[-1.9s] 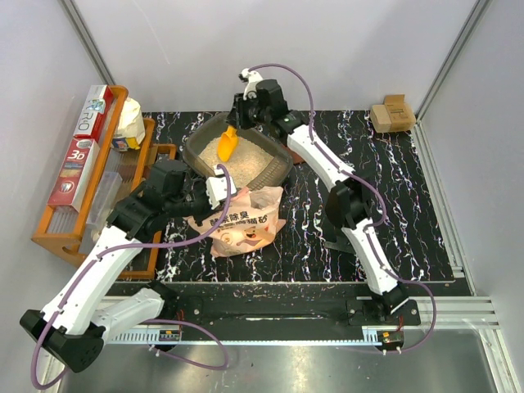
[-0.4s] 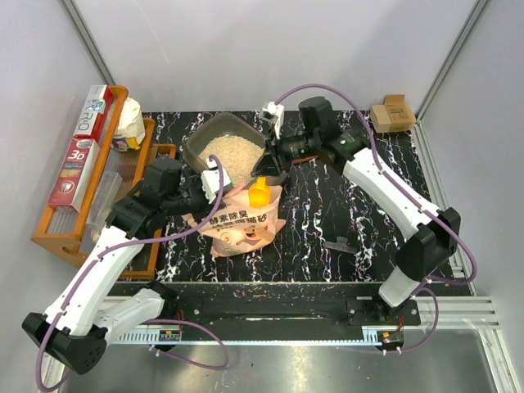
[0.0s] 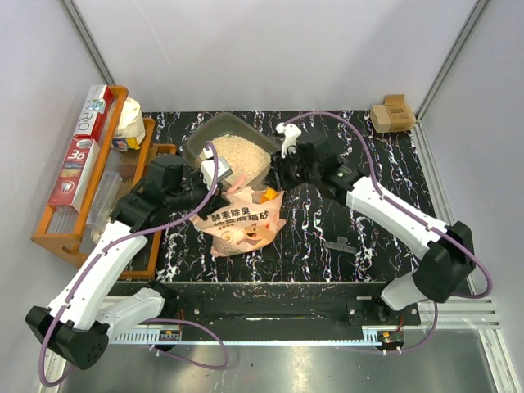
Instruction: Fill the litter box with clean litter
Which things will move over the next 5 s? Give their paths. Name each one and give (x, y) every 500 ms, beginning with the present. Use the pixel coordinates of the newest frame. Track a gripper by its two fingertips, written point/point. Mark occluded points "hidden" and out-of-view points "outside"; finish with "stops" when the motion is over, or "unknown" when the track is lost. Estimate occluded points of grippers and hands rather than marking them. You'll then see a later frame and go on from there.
orange plastic scoop: (269, 196) (268, 201) (267, 200) (265, 198) (264, 196) hidden (258, 200) (265, 193) (270, 185) (278, 177) (284, 170)
robot's left gripper: (229, 201)/(229, 201) (231, 202)/(231, 202) (232, 203)/(232, 203) (234, 203)/(234, 203) (237, 196)/(237, 196) (241, 194)/(241, 194) (240, 197)/(240, 197) (240, 197)/(240, 197) (239, 195)/(239, 195) (243, 190)/(243, 190) (243, 190)/(243, 190)
robot's right gripper: (265, 181)/(270, 179) (269, 186)/(273, 184) (271, 198)/(275, 195) (277, 201)/(282, 197) (273, 185)/(278, 182) (265, 184)/(270, 182) (261, 191)/(265, 192) (278, 177)/(280, 181) (284, 168)/(284, 172) (293, 158)/(293, 162) (294, 152)/(295, 156)

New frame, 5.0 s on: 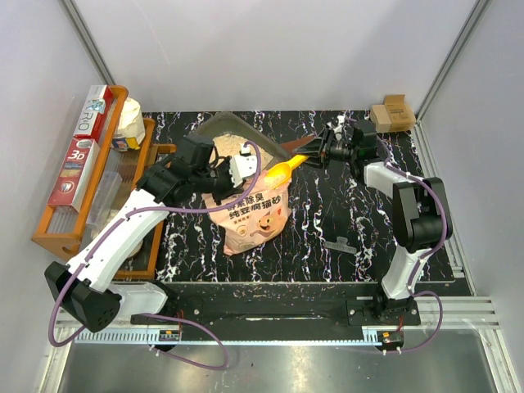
orange plastic scoop: (284, 170) (285, 168) (280, 156) (266, 128) (230, 125) (248, 138) (321, 120) (326, 180) (327, 211) (334, 205) (335, 200)
pink cat litter bag: (250, 214) (248, 215) (246, 216) (243, 219) (237, 227) (239, 228) (240, 227) (243, 225) (245, 224) stops
robot's left gripper: (243, 190)/(243, 190) (240, 192)/(240, 192) (234, 195)/(234, 195) (230, 200)/(230, 200) (220, 215)/(220, 216) (221, 218)/(221, 218) (231, 216)/(231, 217) (239, 212)/(239, 212) (241, 212)/(241, 212) stops
robot's right gripper: (294, 152)/(295, 156) (301, 147)/(301, 151) (300, 145)/(300, 149) (284, 110)/(285, 113) (239, 105)/(242, 105) (245, 120)/(249, 118) (323, 90)/(328, 90) (340, 172)/(343, 174) (332, 188)/(335, 189) (353, 183)/(365, 191) (376, 172)/(394, 177)

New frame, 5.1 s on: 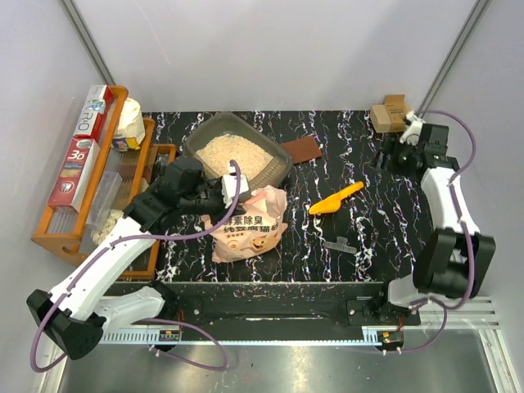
pink cat litter bag: (248, 224) (269, 224) (270, 223) (272, 223) (274, 223) (275, 223) (274, 223) (274, 223) stops
robot's left gripper: (247, 211)/(247, 211) (266, 211)/(266, 211) (269, 210)/(269, 210) (270, 206)/(270, 206) (271, 205)/(271, 205) (271, 205)/(271, 205) (271, 205)/(271, 205) (271, 205)/(271, 205) (271, 204)/(271, 204) (271, 179)/(274, 196) (269, 145)/(271, 149)
robot's right gripper: (370, 165)/(387, 168) (315, 177)/(327, 175) (303, 199)/(314, 197) (307, 199)/(308, 199) (308, 213)/(319, 204) (309, 224)/(316, 208) (305, 220)/(310, 205) (303, 219)/(307, 205) (303, 216)/(305, 207) (303, 210)/(303, 210) (303, 208)/(303, 208)

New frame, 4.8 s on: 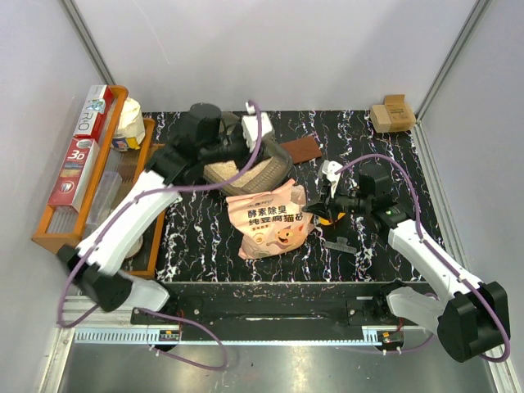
robot's left gripper: (268, 146)/(272, 156) (292, 172)/(294, 174) (308, 188)/(309, 191) (302, 180)/(304, 183) (307, 201)/(307, 203) (307, 200)/(308, 202) (303, 201)/(304, 203) (296, 195)/(297, 197) (293, 194)/(294, 196) (279, 182)/(282, 188) (224, 188)/(234, 201)
robot's right gripper: (303, 208)/(303, 208) (303, 207)/(303, 207) (303, 206)/(303, 206) (303, 205)/(303, 205) (305, 204)/(306, 203) (303, 207)/(307, 199) (294, 204)/(297, 196) (293, 206)/(294, 201) (292, 202)/(292, 200) (294, 202)/(294, 202) (294, 195)/(294, 195)

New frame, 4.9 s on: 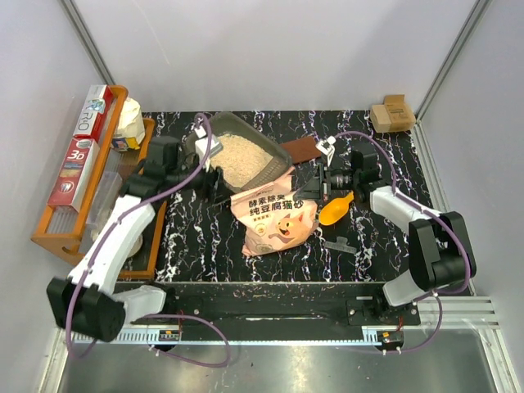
robot's left gripper: (226, 182)/(236, 194) (230, 196)/(240, 207) (248, 197)/(255, 202) (253, 206)/(255, 207) (253, 203)/(253, 203) (249, 201)/(249, 201) (248, 200)/(248, 200) (226, 180)/(234, 183) (274, 191)/(273, 213) (284, 193)/(278, 214) (286, 198)/(282, 221)

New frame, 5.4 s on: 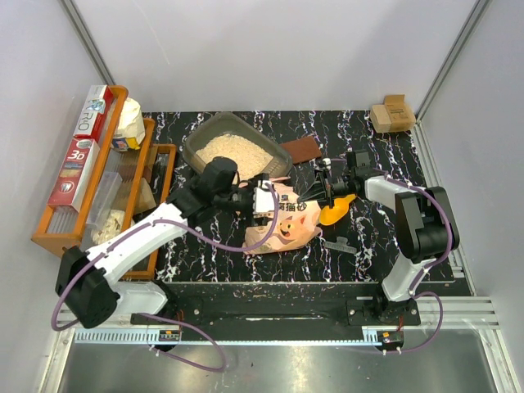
robot's left gripper: (276, 192)/(275, 218) (281, 200)/(279, 216) (283, 202)/(283, 205) (282, 205)/(282, 205) (281, 207)/(281, 207) (281, 207)/(281, 207) (281, 207)/(281, 207) (278, 204)/(278, 212) (261, 205)/(262, 215) (252, 210)/(252, 210) (244, 200)/(247, 214)
robot's right gripper: (298, 201)/(298, 201) (299, 201)/(299, 201) (303, 201)/(303, 201) (325, 169)/(327, 173) (311, 214)/(313, 194) (303, 215)/(304, 195) (303, 221)/(301, 202) (301, 216)/(301, 207) (300, 213)/(300, 211) (297, 212)/(297, 212) (293, 207)/(293, 207)

